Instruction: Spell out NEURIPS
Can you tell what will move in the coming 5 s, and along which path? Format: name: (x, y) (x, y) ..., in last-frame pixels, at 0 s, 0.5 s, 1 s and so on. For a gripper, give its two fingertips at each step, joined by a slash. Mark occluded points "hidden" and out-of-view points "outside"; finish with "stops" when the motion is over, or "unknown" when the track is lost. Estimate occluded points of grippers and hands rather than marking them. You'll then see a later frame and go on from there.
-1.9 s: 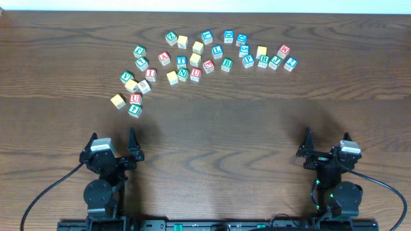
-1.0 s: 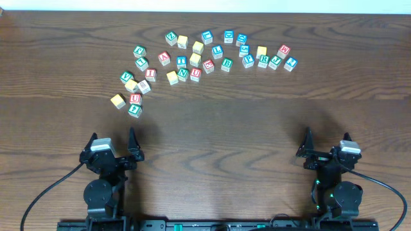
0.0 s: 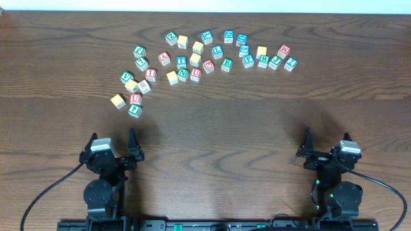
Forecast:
robot's left gripper: (97, 132)/(131, 128) (97, 132)/(131, 128) (97, 132)/(131, 128) (97, 132)/(131, 128) (96, 131)/(131, 128) (94, 129)/(129, 125) (83, 109)/(121, 105) (85, 82)/(124, 81) (86, 57)/(125, 57) (96, 48)/(132, 49) (98, 49)/(133, 50)
robot's right gripper: (309, 128)/(344, 133) (309, 128)/(344, 133) (309, 128)/(344, 133) (313, 127)/(348, 134) (315, 126)/(350, 134) (315, 124)/(353, 129) (320, 110)/(362, 113) (309, 85)/(349, 82) (298, 65)/(334, 61) (291, 49)/(324, 46) (287, 46)/(319, 43)

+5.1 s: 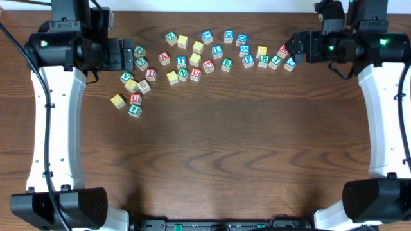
robot's left gripper: (98, 49)/(133, 51) (98, 50)/(133, 51) (98, 50)/(133, 51) (105, 57)/(137, 50) (118, 61)/(147, 55) (118, 60)/(147, 53) (117, 59)/(148, 52) (117, 59)/(148, 51) (126, 52)/(156, 44) (147, 55)/(175, 47) (158, 59)/(187, 52)
robot's right gripper: (286, 45)/(317, 42) (255, 43)/(280, 40) (248, 44)/(272, 44) (232, 48)/(255, 48) (234, 55)/(257, 56) (235, 59)/(259, 60) (235, 62)/(260, 63) (233, 62)/(262, 63) (234, 61)/(264, 63) (246, 62)/(276, 65) (250, 62)/(280, 65)

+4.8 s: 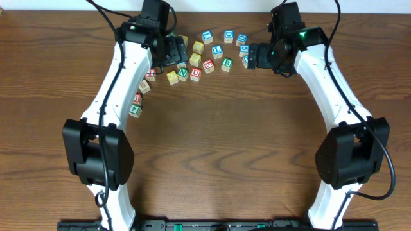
robot's left gripper: (157, 58)/(186, 51) (158, 59)/(187, 52) (158, 59)/(187, 53) (158, 59)/(186, 52) (159, 58)/(187, 51) (160, 52)/(187, 45) (171, 62)/(195, 56) (175, 61)/(196, 59) (176, 60)/(196, 62) stops

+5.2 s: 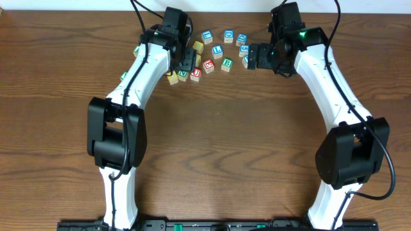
robot's left gripper: (178, 57)/(196, 61) (182, 65)/(198, 69) (183, 64)/(199, 68) (184, 65)/(198, 68) (183, 64)/(198, 68) (184, 64)/(196, 67) (184, 63)/(196, 67) (184, 62)/(195, 65) (184, 66)/(194, 69) (184, 70)/(194, 73) (185, 71)/(193, 73)

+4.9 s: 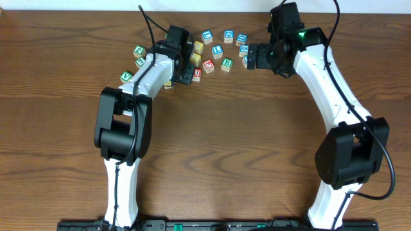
robot's left gripper: (184, 72)/(193, 74) (185, 71)/(192, 73) (179, 62)/(186, 63) (199, 93)/(206, 95) (205, 99)/(212, 101) (208, 102)/(215, 104) (208, 103)/(215, 104) (208, 103)/(215, 104) (200, 102)/(224, 106) (199, 102)/(225, 106) (202, 102)/(222, 105)

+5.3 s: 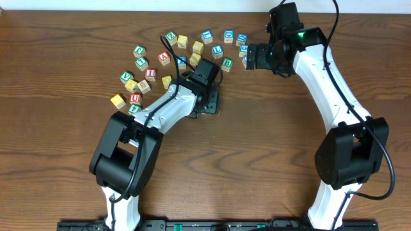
robot's left gripper: (204, 102)/(221, 104) (205, 99)/(221, 101) (206, 102)/(219, 103) (206, 102)/(216, 101) (206, 98)/(214, 98) (207, 96)/(215, 96) (207, 95)/(215, 96) (205, 94)/(219, 96) (205, 99)/(215, 100) (206, 100)/(214, 100) (202, 101)/(217, 100)

